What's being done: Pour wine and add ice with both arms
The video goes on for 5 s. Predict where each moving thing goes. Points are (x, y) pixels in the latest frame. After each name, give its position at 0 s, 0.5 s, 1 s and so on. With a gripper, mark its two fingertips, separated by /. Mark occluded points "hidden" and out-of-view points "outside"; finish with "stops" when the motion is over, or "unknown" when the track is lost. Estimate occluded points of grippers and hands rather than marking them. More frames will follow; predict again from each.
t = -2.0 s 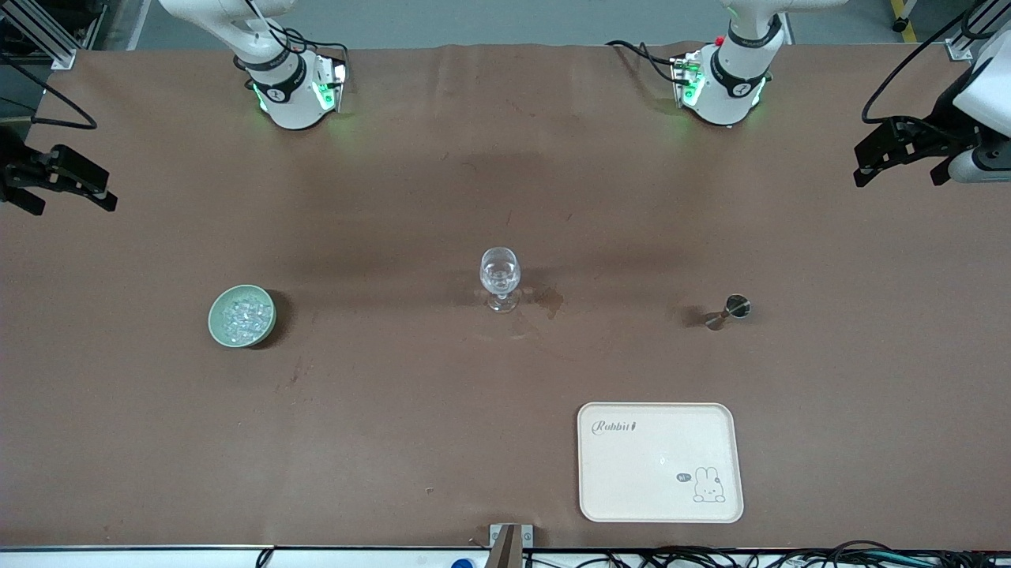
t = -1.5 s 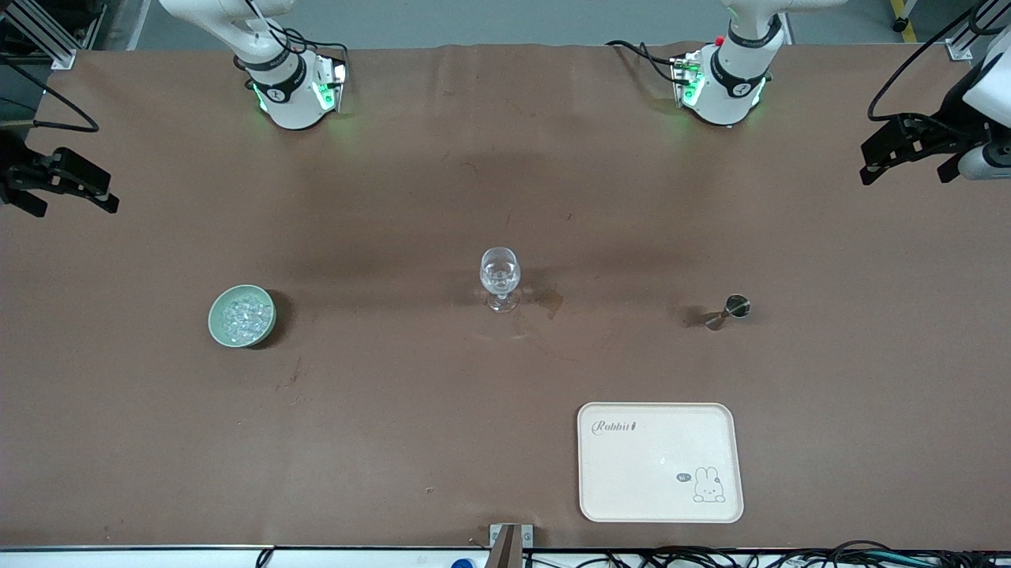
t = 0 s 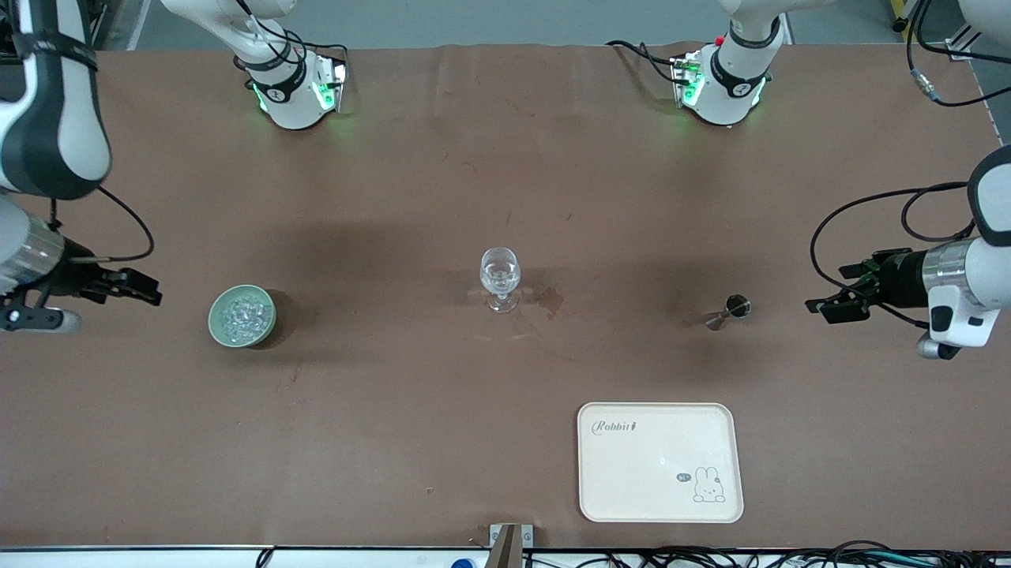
clear ice cube: (248, 320) (248, 320) (248, 320) (248, 320) (248, 320) (238, 320) (224, 319) (211, 319) (170, 289) (127, 234) (108, 221)
robot's left gripper: (810, 306)/(840, 275) (809, 330)/(817, 291) (785, 344)/(785, 303) (783, 344)/(779, 301) (764, 340)/(762, 298) (750, 336)/(750, 297) (737, 334)/(738, 299) (729, 331)/(730, 301) (723, 328)/(725, 302) stops
robot's right gripper: (103, 297)/(154, 299) (161, 312)/(203, 320) (194, 315)/(228, 323) (207, 315)/(234, 323) (219, 315)/(241, 323) (227, 313)/(242, 319) (228, 312)/(240, 317) (202, 314)/(214, 319) (150, 288)/(166, 291) (112, 223)/(131, 222) (88, 214)/(108, 212)

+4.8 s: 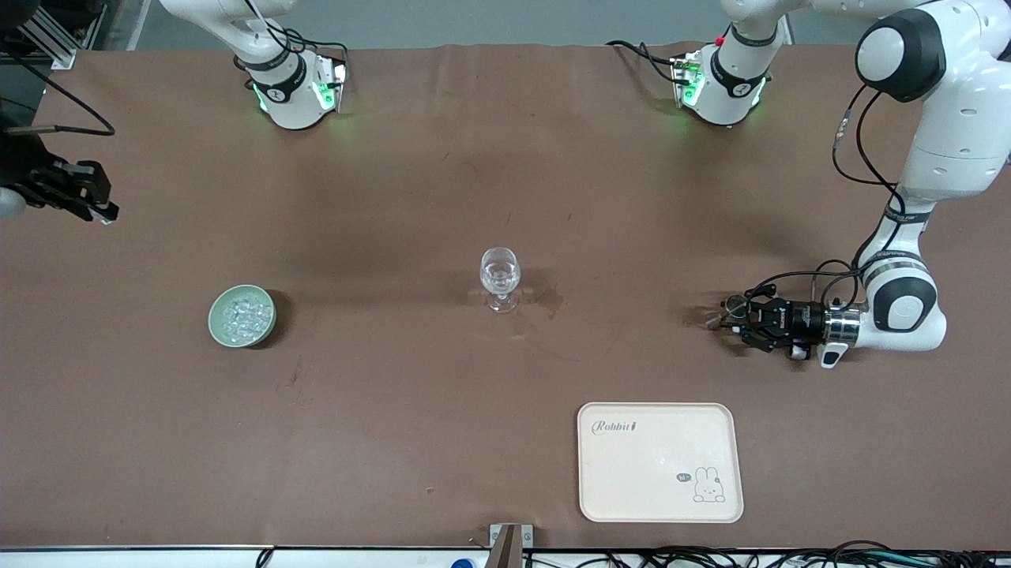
steel jigger: (733, 311) (733, 311) (731, 311) (724, 310) (710, 307) (660, 295) (598, 278) (570, 271) (542, 263) (525, 258) (521, 256)
robot's left gripper: (720, 324)/(721, 305) (718, 320)/(719, 305) (717, 316)/(718, 307) (710, 317)/(711, 307) (697, 316)/(699, 306) (645, 306)/(647, 296) (586, 285)/(588, 275) (556, 278)/(558, 268) (537, 273)/(538, 262) (529, 269)/(530, 259) (526, 264)/(527, 254)

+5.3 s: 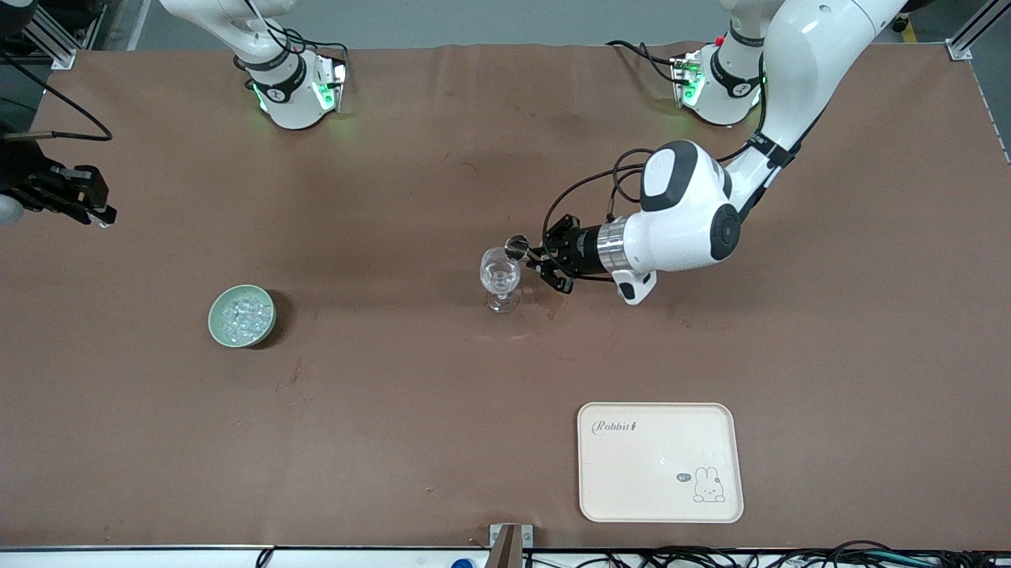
steel jigger: (517, 254) (510, 250) (505, 247) (501, 245) (502, 247) (503, 249) (505, 255) (507, 261) (532, 284) (591, 337) (640, 379)
clear ice cube: (106, 224) (107, 224) (112, 225) (117, 228) (117, 229) (117, 229) (117, 229) (117, 229) (128, 229) (198, 233) (324, 241)
robot's left gripper: (529, 264)/(530, 254) (522, 259)/(523, 249) (522, 258)/(523, 248) (521, 260)/(522, 250) (521, 262)/(522, 251) (524, 264)/(524, 254) (526, 266)/(526, 256) (526, 274)/(525, 263) (543, 289)/(542, 278) (601, 364)/(599, 352) (676, 429)/(672, 417)
robot's right gripper: (92, 218)/(112, 217) (92, 218)/(112, 217) (99, 219)/(119, 217) (103, 222)/(123, 221) (103, 222)/(123, 221) (102, 222)/(122, 221) (102, 222)/(122, 221) (102, 222)/(122, 221) (106, 223)/(126, 221) (168, 228)/(187, 228) (303, 238)/(321, 239)

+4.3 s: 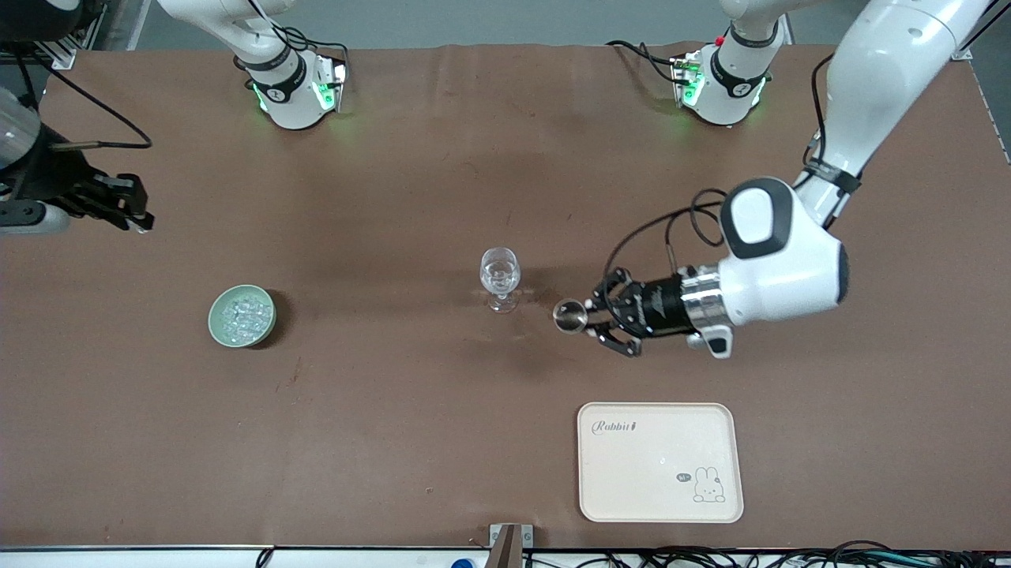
steel jigger: (570, 319) (619, 361) (668, 403) (709, 438) stops
clear ice cube: (144, 230) (270, 238) (397, 245) (505, 252) (504, 263) (503, 271) stops
robot's left gripper: (574, 326)/(572, 314) (644, 410)/(640, 398) (699, 445)/(694, 434) (703, 450)/(698, 439) (698, 446)/(693, 436) (695, 444)/(690, 434) (694, 444)/(689, 434) (698, 448)/(688, 430) (732, 462)/(707, 419) (767, 433)/(753, 389) (783, 404)/(789, 364)
robot's right gripper: (128, 224)/(147, 223) (244, 233)/(262, 234) (387, 239)/(405, 241) (485, 249)/(500, 251) (487, 259)/(502, 261) (489, 262)/(507, 264) (476, 259)/(518, 264) (429, 276)/(474, 285) (292, 291)/(343, 300) (183, 275)/(231, 286) (113, 234)/(163, 239)

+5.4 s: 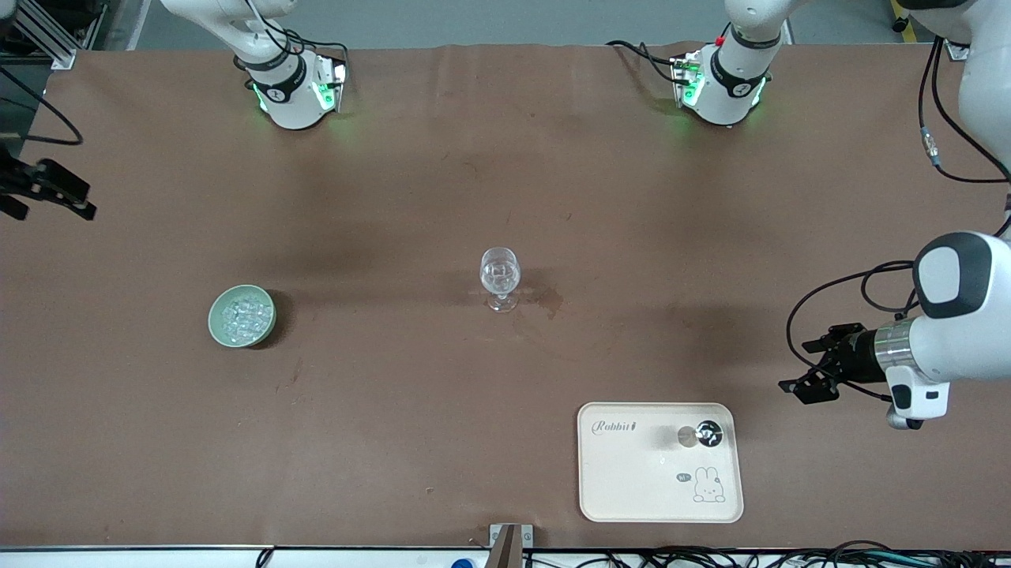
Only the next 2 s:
robot's left gripper: (784, 386)/(805, 350) (789, 349)/(828, 317) (818, 313)/(878, 298) (843, 242)/(913, 235) (845, 178)/(916, 175)
robot's right gripper: (28, 214)/(91, 214) outside/(60, 175) (6, 177)/(77, 176) (1, 182)/(74, 181) (8, 189)/(81, 188)

